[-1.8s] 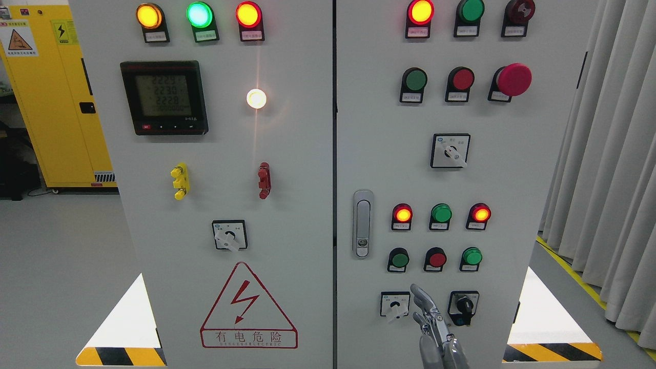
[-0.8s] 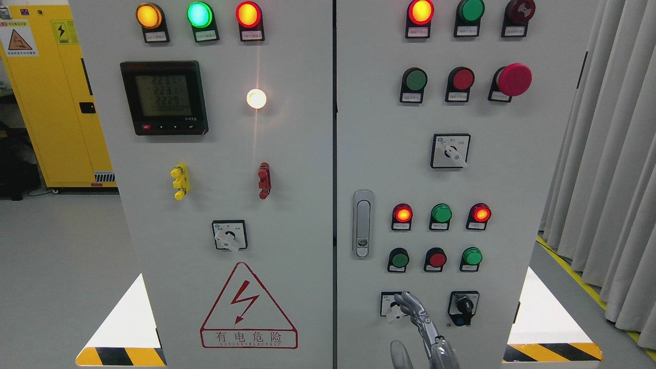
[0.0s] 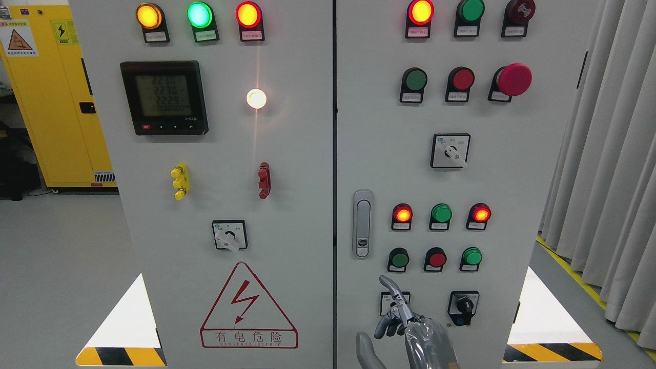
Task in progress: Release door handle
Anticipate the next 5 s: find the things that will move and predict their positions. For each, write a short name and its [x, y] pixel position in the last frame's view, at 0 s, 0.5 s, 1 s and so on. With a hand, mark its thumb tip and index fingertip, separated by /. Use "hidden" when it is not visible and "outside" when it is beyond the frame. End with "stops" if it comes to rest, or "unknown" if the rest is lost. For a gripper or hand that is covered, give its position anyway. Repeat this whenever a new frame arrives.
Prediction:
robot hand: [362, 333]/[381, 277] [357, 319]/[377, 261] [352, 308]/[370, 250] [351, 300]/[367, 245] [348, 298]/[363, 242] stops

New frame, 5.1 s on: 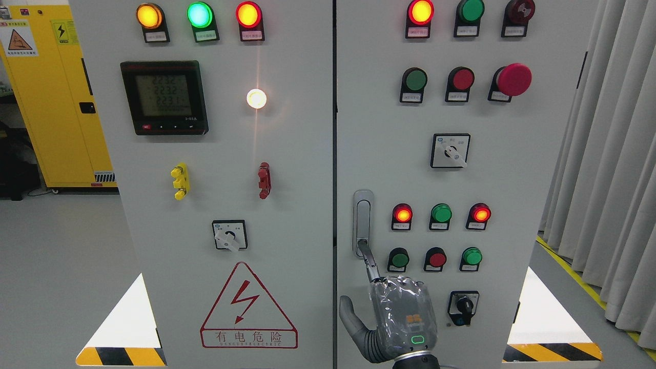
robot hand: [344, 297]/[361, 242] [344, 298]/[361, 242] [344, 300]/[361, 243] [344, 302]/[361, 246] [345, 305]/[361, 250] [345, 304]/[362, 250] [348, 297]/[361, 252] [348, 292]/[365, 275] [343, 285]/[371, 291] [344, 271]/[378, 285] [347, 256]/[382, 271]

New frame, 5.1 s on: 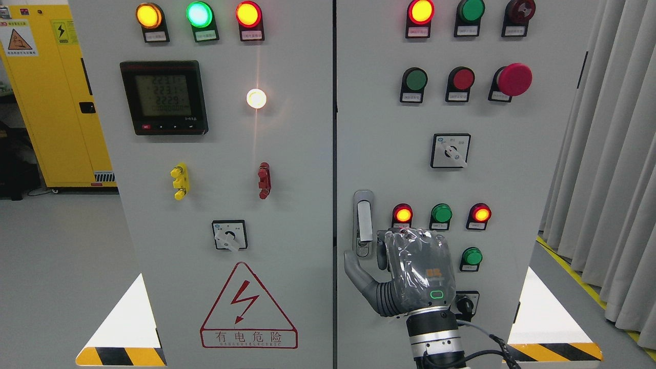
robot hand: [347, 252]/[382, 268] [349, 246]/[382, 262] [350, 240]/[382, 257] [352, 238]/[383, 255] [353, 237]/[383, 254] [353, 237]/[383, 254] [353, 237]/[383, 254] [353, 236]/[384, 254] [358, 234]/[385, 254] stops

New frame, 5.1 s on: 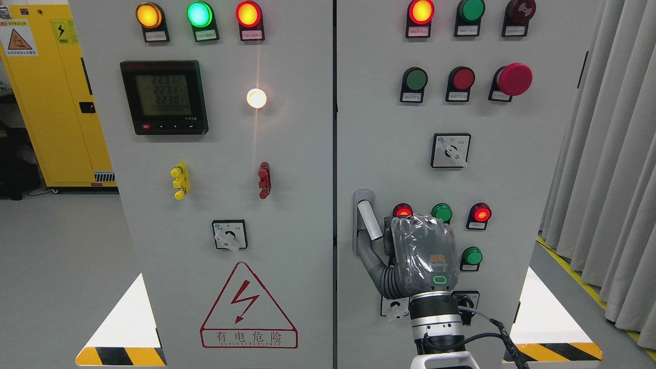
robot hand: [363, 232]/[388, 255] [364, 232]/[390, 255] [368, 231]/[393, 255] [372, 230]/[396, 253] [376, 229]/[400, 252] [378, 227]/[402, 250] [381, 225]/[404, 248] [384, 222]/[406, 246] [385, 220]/[407, 243] [386, 233]/[409, 257] [389, 270]/[408, 279]

